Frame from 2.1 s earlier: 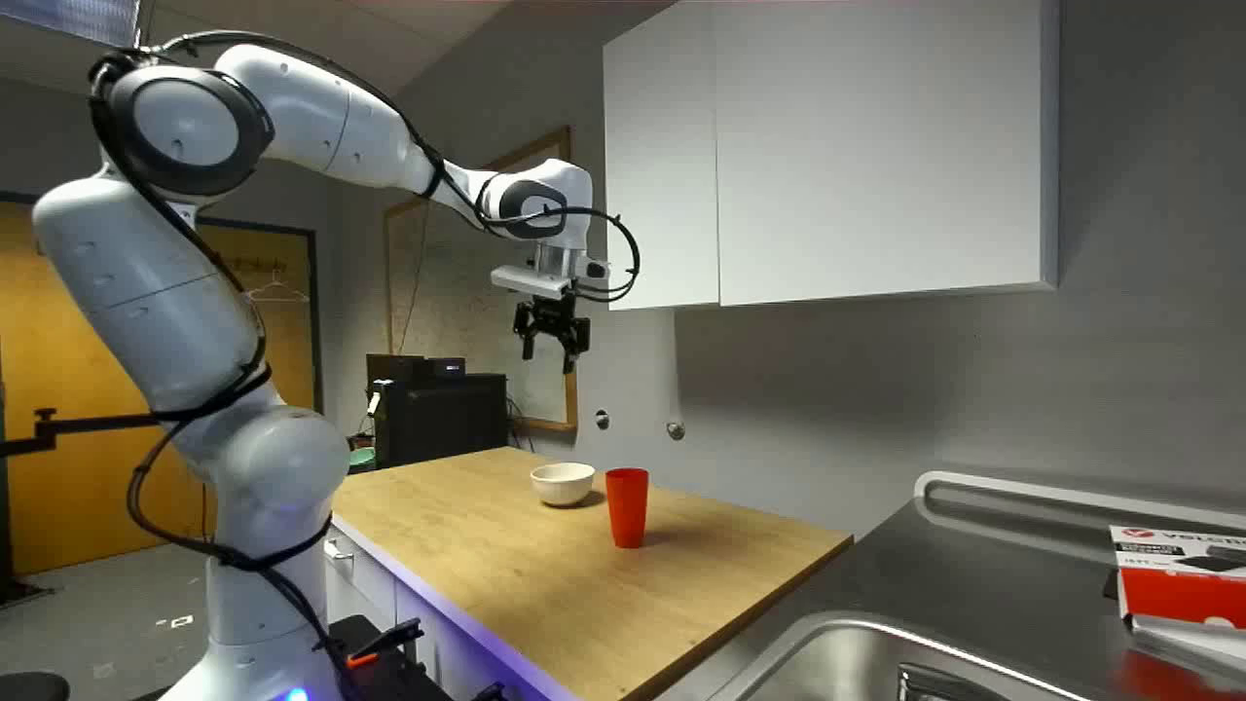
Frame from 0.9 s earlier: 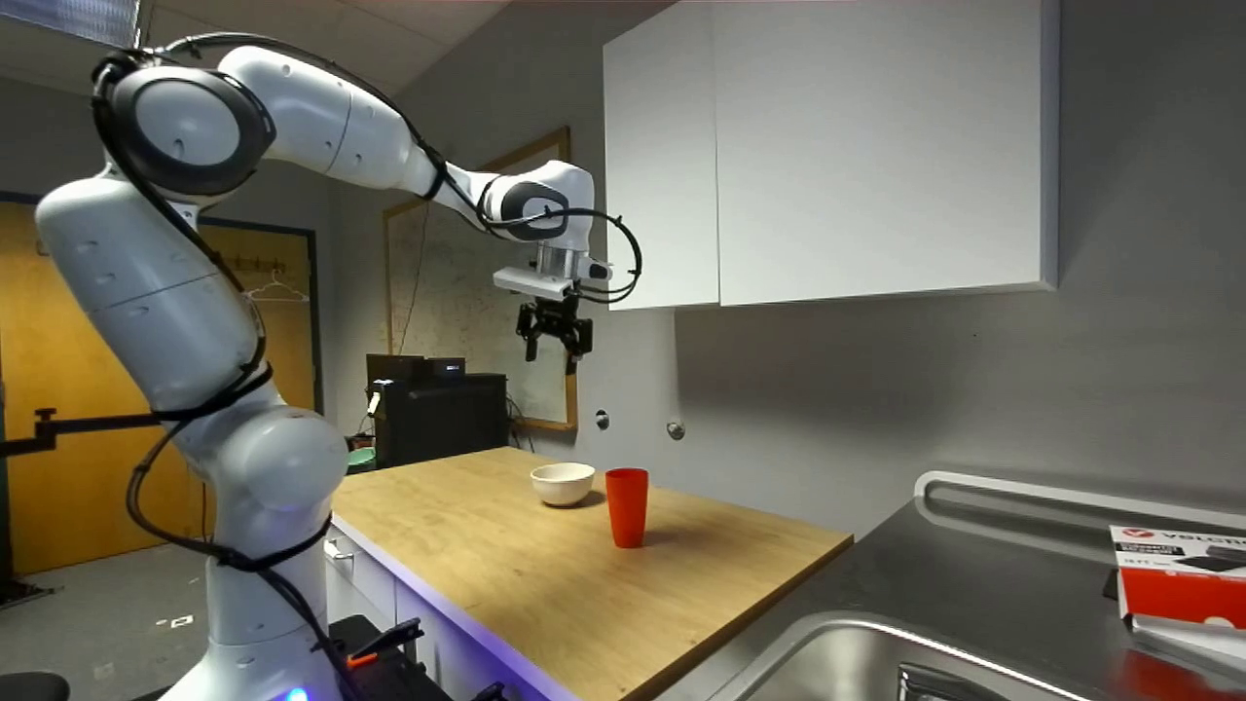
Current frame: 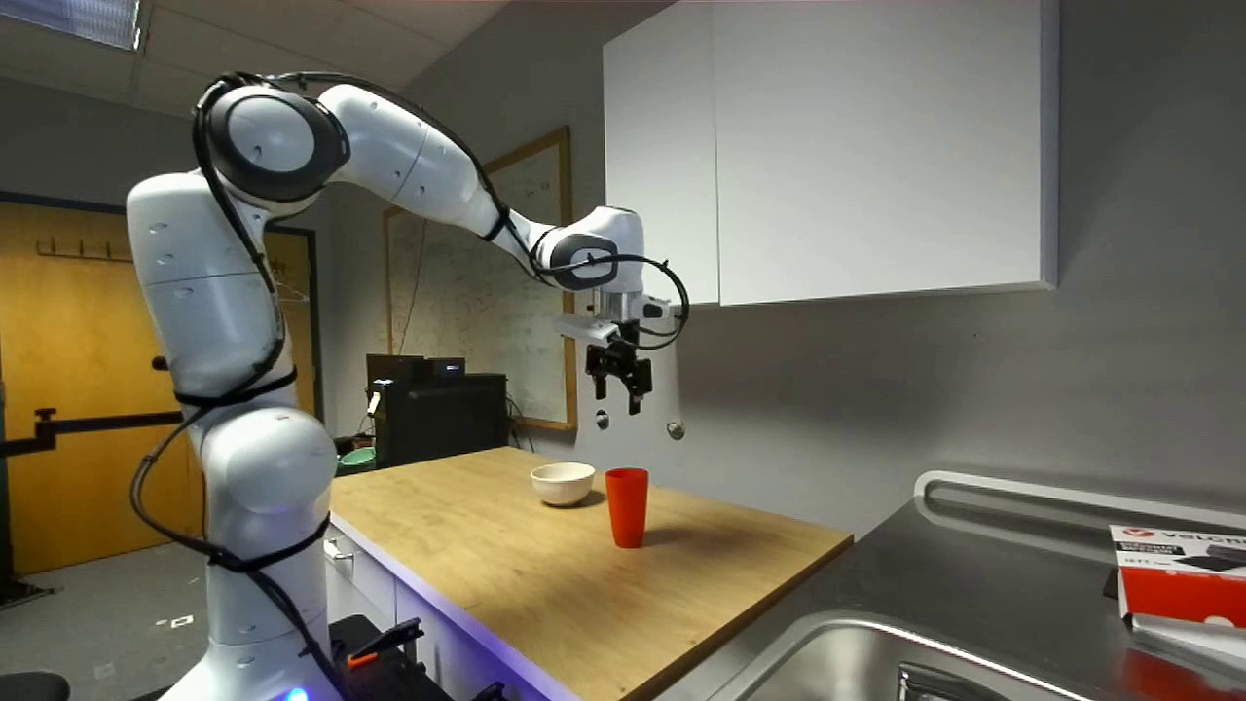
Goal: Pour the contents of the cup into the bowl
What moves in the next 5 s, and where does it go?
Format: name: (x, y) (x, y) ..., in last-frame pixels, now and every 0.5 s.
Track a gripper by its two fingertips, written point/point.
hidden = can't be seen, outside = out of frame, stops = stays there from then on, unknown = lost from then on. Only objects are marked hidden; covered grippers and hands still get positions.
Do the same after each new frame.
red plastic cup: (627, 506) (627, 506) (627, 506) (627, 506) (630, 505) (640, 504) (647, 506) (643, 491) (625, 476) (604, 469) (595, 476)
gripper: (634, 413)/(602, 399) (662, 434)/(634, 419) (668, 458)/(641, 441) (670, 479)/(643, 461) (673, 498)/(645, 480) (668, 513)/(653, 504) (666, 495)/(664, 494) (654, 477)/(653, 476) (640, 445)/(639, 445) (611, 447)/(610, 447) (606, 453)/(605, 454)

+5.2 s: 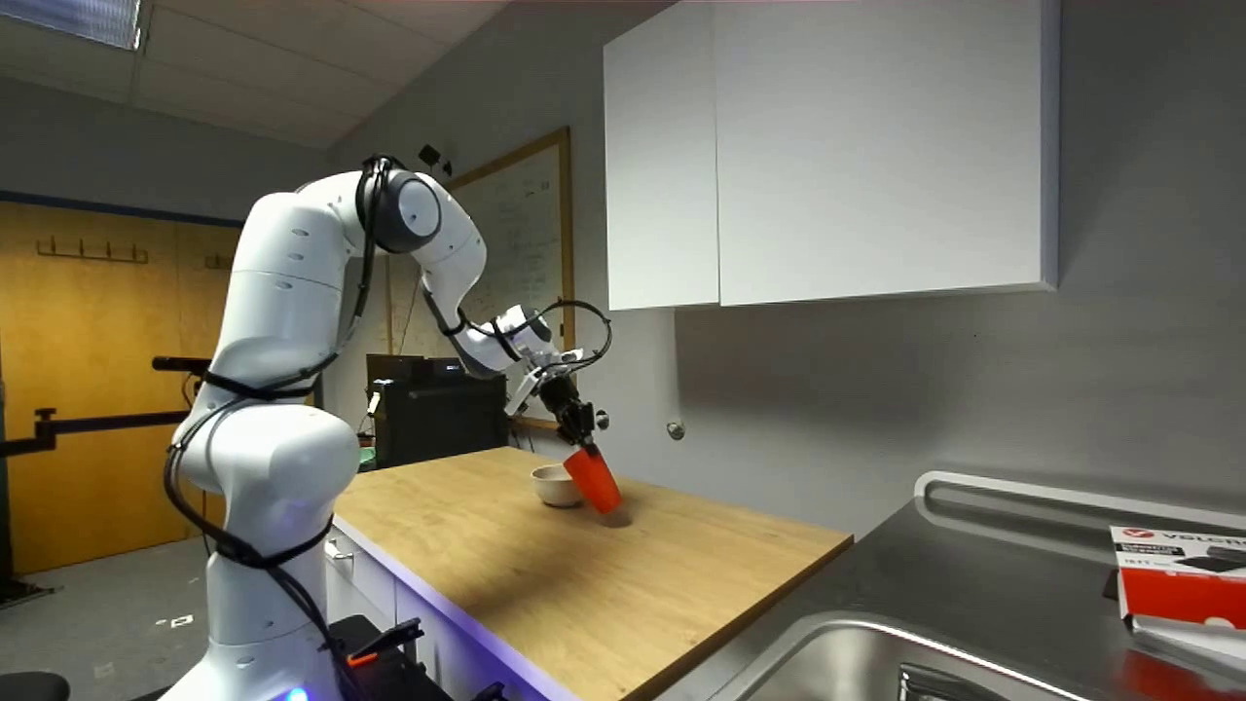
red plastic cup: (592, 479) (582, 449) (596, 439) (605, 436) (605, 415) (612, 409) (625, 419) (625, 435) (615, 445) (608, 436) (602, 424)
gripper: (595, 453)/(594, 454) (574, 424)/(573, 425) (590, 411)/(590, 412) (596, 418)/(596, 419) (590, 396)/(589, 397) (595, 387)/(595, 388) (610, 403)/(610, 404) (612, 419)/(612, 420) (601, 431)/(601, 433) (594, 418)/(594, 419) (589, 407)/(589, 408)

